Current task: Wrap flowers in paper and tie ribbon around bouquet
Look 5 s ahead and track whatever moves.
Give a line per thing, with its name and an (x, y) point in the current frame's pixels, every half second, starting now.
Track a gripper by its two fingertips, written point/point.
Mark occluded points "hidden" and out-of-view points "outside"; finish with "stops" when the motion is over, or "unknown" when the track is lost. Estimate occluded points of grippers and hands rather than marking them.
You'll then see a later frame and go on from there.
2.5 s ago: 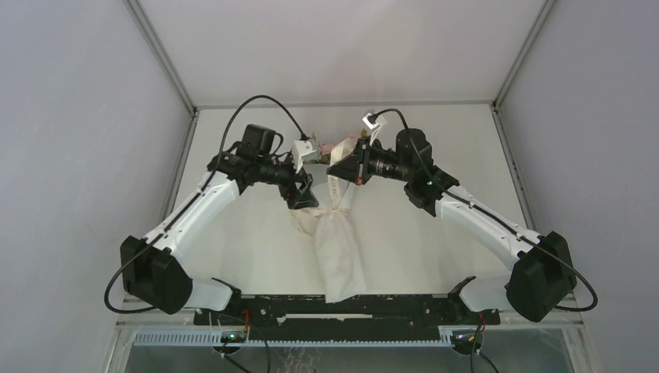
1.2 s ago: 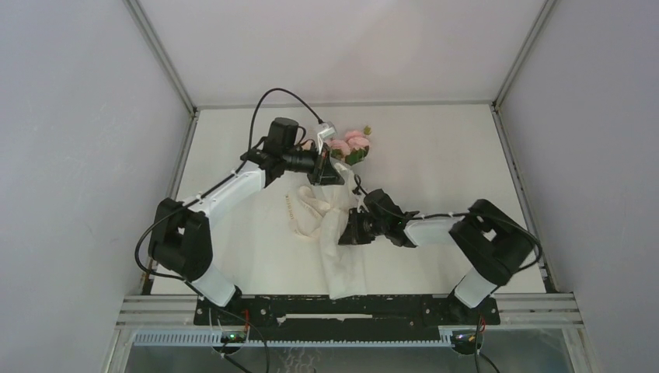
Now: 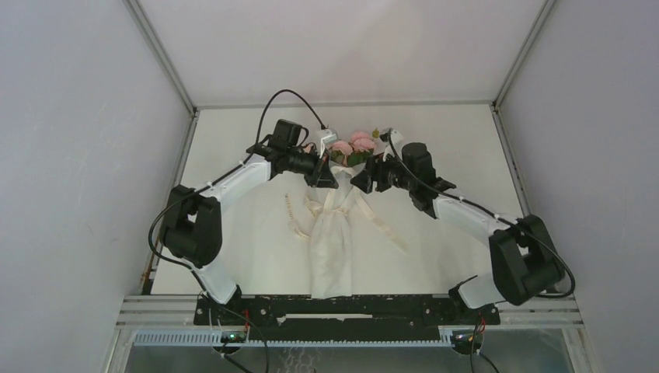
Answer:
paper-wrapped pink flower bouquet: (335, 205) (335, 205) (335, 205) (335, 205) (335, 205) (335, 205) (335, 205) (335, 205) (344, 211) (347, 217) (346, 219)
cream ribbon: (338, 210) (338, 210) (338, 210) (337, 210) (336, 209) (334, 208) (332, 208) (331, 211) (339, 219) (334, 224) (322, 225)
robot's left gripper: (338, 186)/(338, 186) (333, 192)/(334, 195) (297, 216)/(296, 242) (292, 227)/(292, 227) (244, 218)/(244, 218) (224, 217)/(224, 217) (224, 219)/(224, 219) (201, 233)/(201, 233) (168, 253)/(168, 253) (169, 237)/(169, 237) (236, 182)/(236, 182)
robot's right gripper: (351, 181)/(364, 176) (349, 170)/(349, 170) (355, 170)/(355, 170) (358, 184)/(368, 183) (353, 181)/(362, 176) (343, 179)/(351, 173) (346, 178)/(346, 178) (373, 175)/(373, 175) (427, 215)/(427, 215) (416, 219)/(416, 219) (383, 207)/(404, 202)

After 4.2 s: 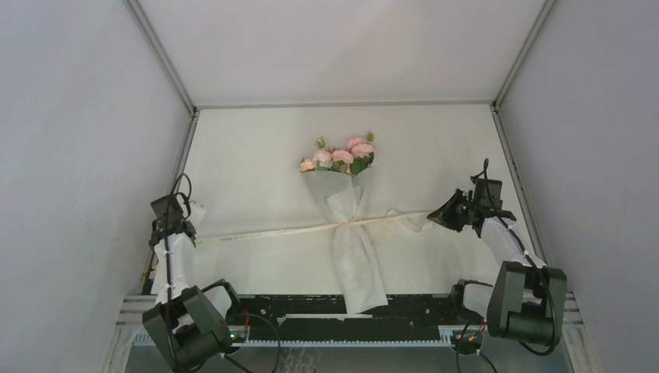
cream ribbon: (342, 224) (330, 224) (318, 225) (315, 227) (325, 231) (334, 234) (338, 235) (341, 234) stops
robot's left gripper: (162, 254)/(162, 254) (207, 204)/(207, 204) (237, 203)/(237, 203) (236, 206)/(236, 206) (237, 231)/(253, 251) (309, 227)/(322, 240) (335, 215)/(339, 217) (339, 216)/(339, 216) (335, 214)/(335, 214) stops
robot's right gripper: (429, 216)/(429, 216) (406, 210)/(427, 221) (342, 228)/(356, 205) (303, 235)/(309, 216) (312, 220)/(312, 220) (319, 213)/(319, 213) (331, 208)/(331, 208) (339, 209)/(348, 209) (380, 227)/(393, 233) (393, 213)/(409, 219) (397, 224)/(415, 224)

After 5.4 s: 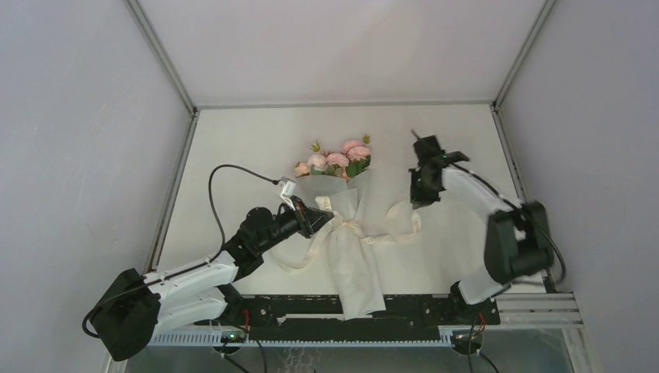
paper-wrapped pink flower bouquet: (345, 219) (342, 222) (336, 227) stops
cream ribbon: (345, 232) (336, 221) (321, 227) (321, 232) (321, 238) (321, 239) (321, 239) (321, 239) (319, 240) (322, 241) (330, 246)
robot's left gripper: (333, 213)/(333, 213) (342, 226)/(342, 226) (342, 225)/(342, 225) (339, 222)/(339, 222) (338, 221)/(338, 221) (325, 211)/(338, 229) (274, 236)/(277, 262) (275, 245)/(276, 257) (273, 245)/(273, 246) (276, 258)/(276, 258) (352, 286)/(352, 286)
robot's right gripper: (415, 207)/(415, 207) (331, 144)/(331, 144) (277, 197)/(292, 189) (335, 210)/(346, 197) (325, 218)/(335, 207) (335, 208)/(335, 208) (336, 210)/(336, 210) (333, 214)/(333, 214) (336, 216)/(336, 216) (337, 214)/(337, 214) (337, 209)/(337, 209)

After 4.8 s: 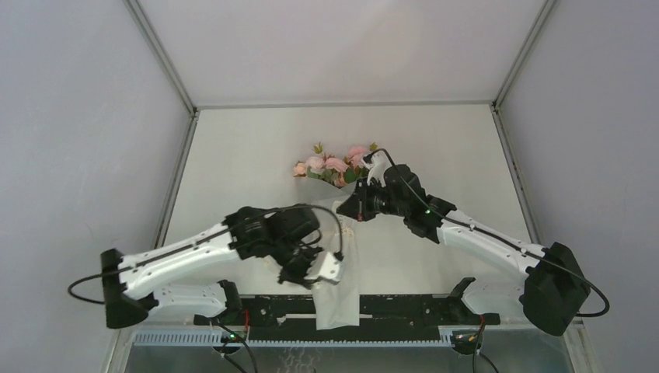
cream ribbon: (327, 242) (333, 250) (336, 251) (335, 251) (334, 251) (333, 251) (332, 251) (333, 253) stops
robot's left gripper: (311, 288)/(311, 288) (376, 270)/(372, 291) (314, 213)/(321, 230) (325, 220)/(332, 241) (334, 227)/(335, 228) (323, 234)/(323, 234) (321, 234)/(321, 234) (321, 238)/(321, 238) (319, 241)/(319, 241) (311, 229)/(318, 238) (293, 221)/(311, 236)
robot's right gripper: (337, 211)/(337, 211) (335, 212)/(335, 212) (332, 214)/(332, 214) (327, 219)/(327, 219) (323, 218)/(323, 218) (344, 212)/(352, 210) (337, 223)/(344, 221) (338, 236)/(338, 236) (343, 233)/(343, 233) (344, 240)/(344, 240) (342, 233)/(342, 233)

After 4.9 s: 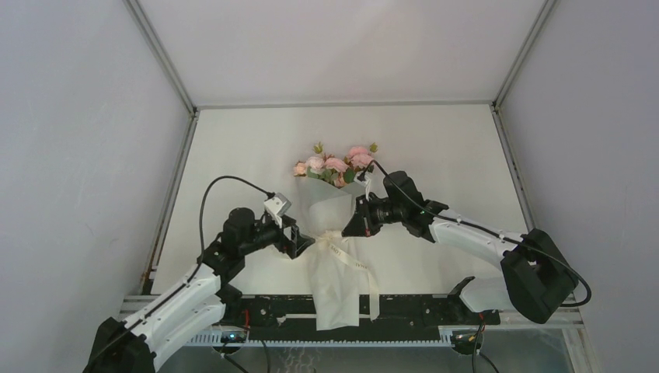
robot's left gripper: (296, 222)/(314, 238) (315, 236)/(318, 248) (334, 241)/(332, 259) (336, 249)/(336, 250) (337, 244)/(337, 244) (336, 240)/(336, 240) (333, 236)/(333, 236) (328, 232)/(328, 232) (331, 229)/(331, 229) (317, 223)/(317, 237) (307, 218)/(308, 233)
robot's right gripper: (342, 234)/(342, 234) (343, 232)/(343, 232) (346, 230)/(346, 230) (345, 231)/(346, 231) (358, 210)/(360, 209) (340, 232)/(341, 232) (332, 234)/(333, 234) stops

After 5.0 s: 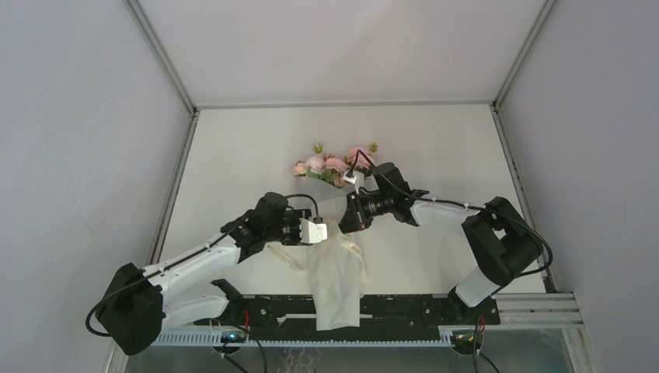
robot's left gripper: (306, 218)/(307, 232) (305, 211)/(306, 240) (308, 218)/(305, 246) (306, 233)/(306, 233) (305, 232)/(305, 232) (301, 233)/(301, 233) (321, 217)/(319, 228) (345, 217)/(345, 224) (346, 218)/(346, 223) (342, 222)/(342, 222) (338, 227)/(338, 227)
robot's right gripper: (335, 232)/(335, 232) (336, 232)/(337, 232) (338, 232)/(338, 232) (340, 231)/(340, 231) (347, 218)/(347, 218) (354, 211)/(354, 211) (347, 214)/(347, 214) stops

